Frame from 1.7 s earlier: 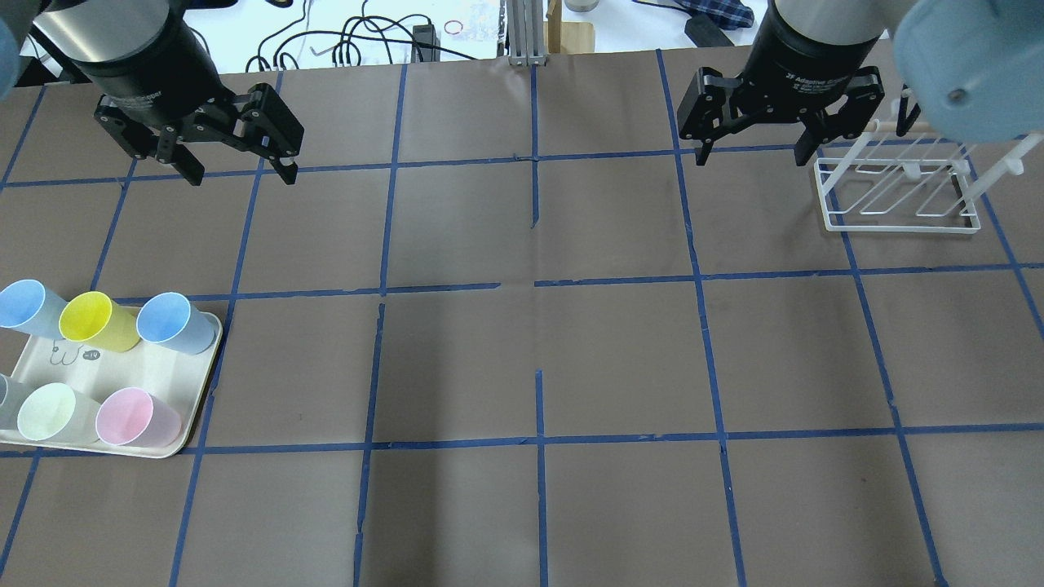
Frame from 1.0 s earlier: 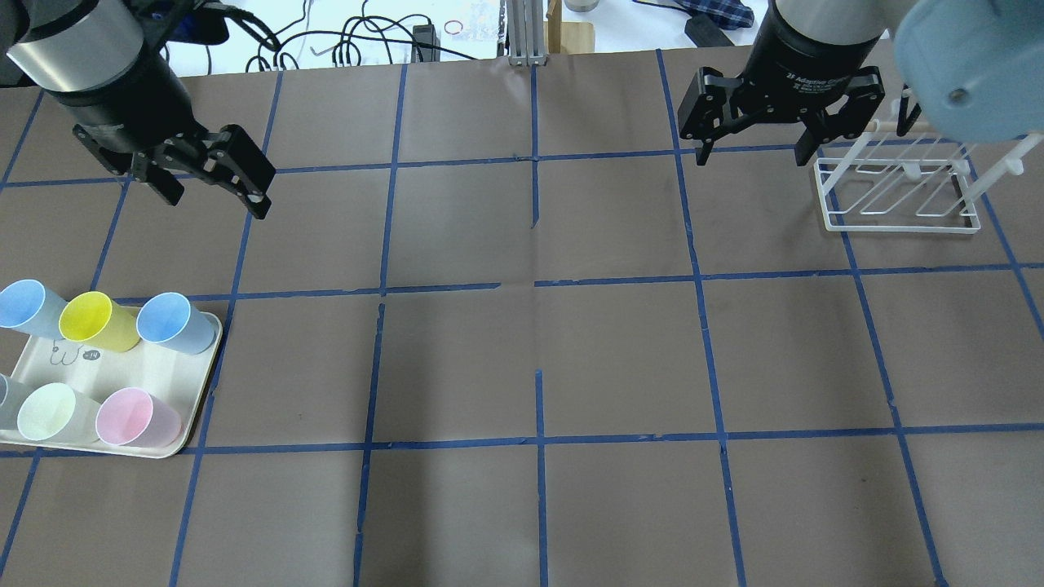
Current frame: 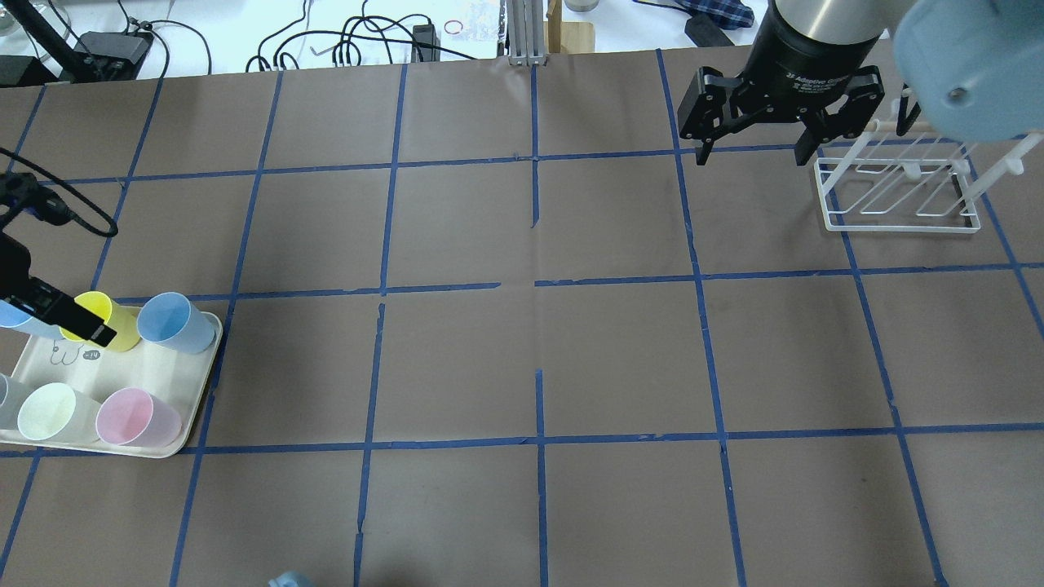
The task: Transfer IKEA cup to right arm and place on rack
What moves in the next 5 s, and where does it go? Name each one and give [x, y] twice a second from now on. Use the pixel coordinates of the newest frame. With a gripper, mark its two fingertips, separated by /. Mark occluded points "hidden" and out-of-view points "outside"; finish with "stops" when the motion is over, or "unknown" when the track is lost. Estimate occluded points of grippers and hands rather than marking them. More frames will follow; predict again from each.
pink plastic cup: [139, 419] [139, 419] [139, 419] [139, 419] [139, 416] [135, 411] [139, 372] [198, 321] [334, 252] [489, 188] [573, 169]
robot's left gripper: [59, 314]/[107, 341] [81, 358]/[122, 390] [87, 367]/[124, 400] [92, 380]/[123, 406] [109, 394]/[121, 403] [112, 399]/[113, 399] [97, 367]/[98, 368] [184, 304]/[184, 304] [329, 244]/[330, 243] [469, 210]/[469, 209] [557, 190]/[556, 188]
robot's right gripper: [703, 158]/[794, 159] [703, 158]/[794, 159] [704, 158]/[795, 159] [703, 158]/[794, 159] [703, 158]/[794, 159] [703, 158]/[794, 159] [704, 157]/[795, 158] [737, 140]/[829, 143] [814, 133]/[908, 136] [915, 140]/[1005, 147] [969, 156]/[1037, 188]

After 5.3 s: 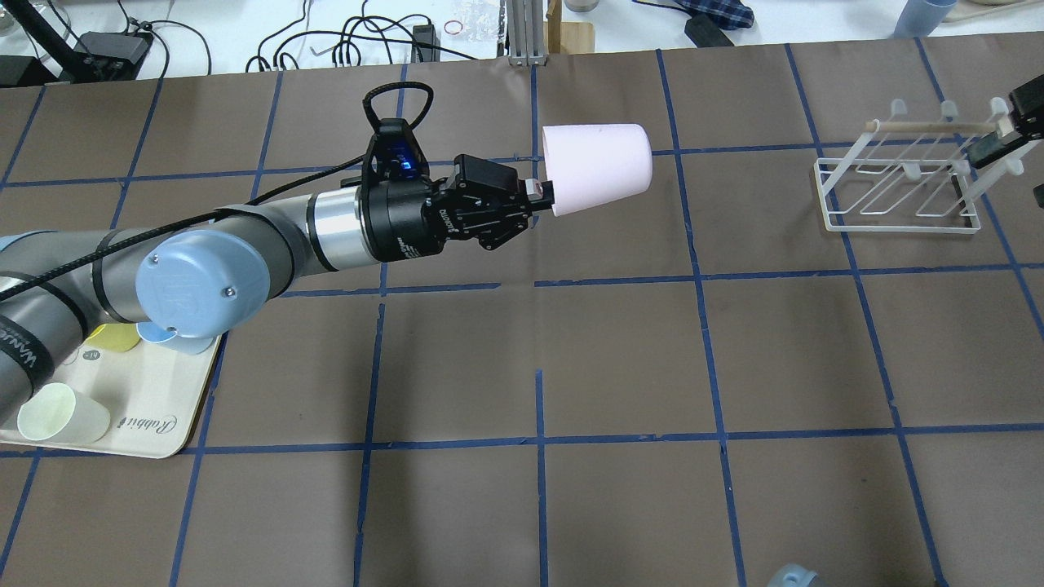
pink plastic cup: [595, 166] [636, 191] [645, 194] [648, 194] [649, 194] [671, 193] [683, 196] [689, 201] [672, 207] [674, 205] [678, 195]
robot's left gripper: [586, 198]/[585, 197] [613, 215]/[613, 214] [619, 218]/[619, 216] [620, 217]/[620, 216] [621, 216]/[621, 215] [640, 217]/[640, 216] [657, 219]/[657, 218] [659, 223]/[659, 222] [657, 229]/[657, 228] [657, 227]/[657, 225] [657, 207]/[657, 206]
robot's right gripper: [967, 163]/[1021, 209] [933, 152]/[960, 226] [913, 116]/[916, 202] [898, 143]/[876, 214] [883, 158]/[841, 219] [792, 151]/[758, 211] [730, 135]/[703, 200] [730, 126]/[700, 200] [731, 122]/[700, 202] [729, 121]/[699, 199] [725, 115]/[696, 193]

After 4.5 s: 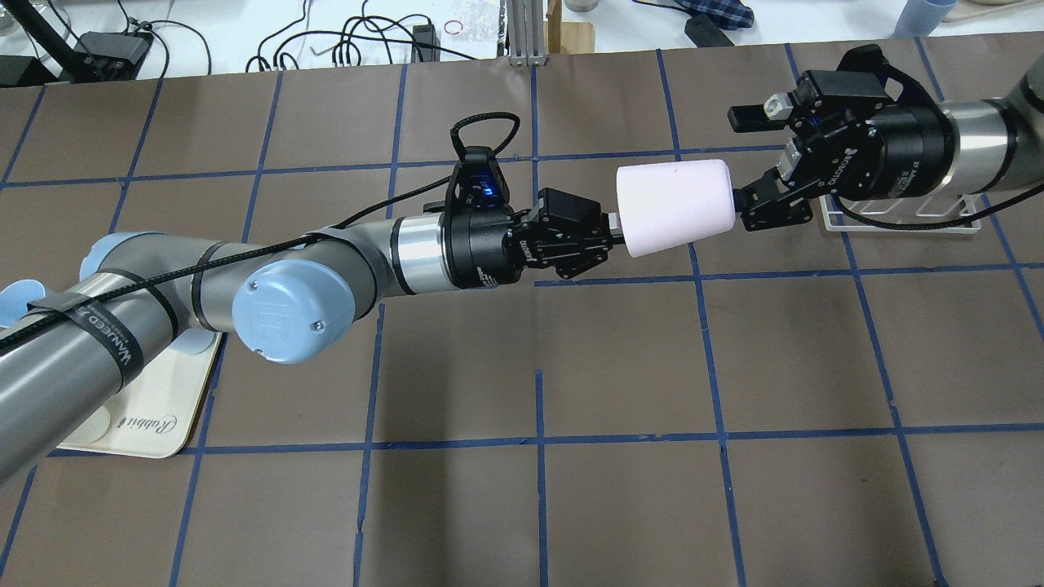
pink plastic cup: [674, 205] [678, 196] [682, 186] [681, 180] [677, 177] [672, 174] [669, 173] [668, 174] [683, 210] [713, 252] [768, 261]
robot's left gripper: [657, 227]/[657, 226] [657, 207]/[657, 206] [656, 206]/[656, 205] [655, 202]/[655, 201] [655, 203]/[655, 202] [656, 204]/[655, 202] [651, 218]/[646, 183] [618, 211]/[608, 162] [537, 234]/[536, 186] [487, 259]/[505, 216] [419, 256]/[462, 228]
robot's right gripper: [729, 121]/[699, 199] [725, 115]/[696, 193] [721, 114]/[694, 194] [706, 122]/[683, 200] [697, 131]/[678, 195] [697, 130]/[678, 194] [695, 131]/[679, 189] [696, 133]/[680, 189] [706, 175]/[693, 214] [727, 227]/[727, 250] [765, 246]/[788, 259]

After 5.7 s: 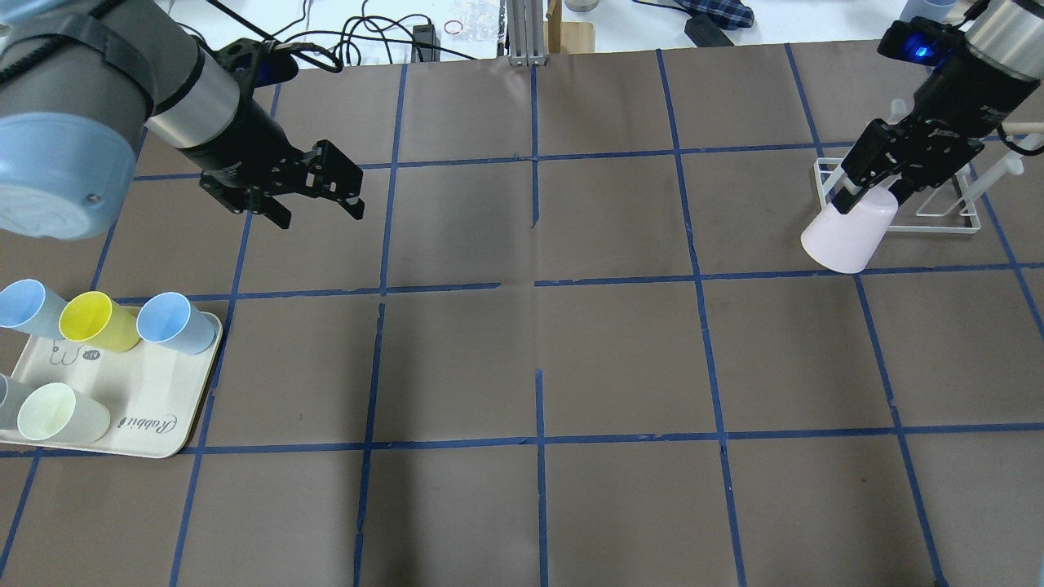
pink plastic cup: [850, 227] [879, 199] [908, 172] [919, 162] [909, 169] [899, 177] [894, 183] [895, 188] stops
robot's left gripper: [263, 219]/[335, 212] [203, 216]/[288, 208] [225, 193]/[310, 187] [242, 180]/[325, 178] [242, 179]/[325, 177] [239, 177]/[322, 176] [215, 183]/[297, 182] stops
robot's right gripper: [855, 196]/[897, 195] [899, 153]/[948, 145] [908, 143]/[957, 135] [902, 145]/[950, 137] [892, 151]/[938, 144] [885, 155]/[929, 148] [882, 148]/[941, 138] [877, 132]/[948, 122] [823, 130]/[904, 123] [720, 147]/[805, 143] [687, 159]/[777, 156]

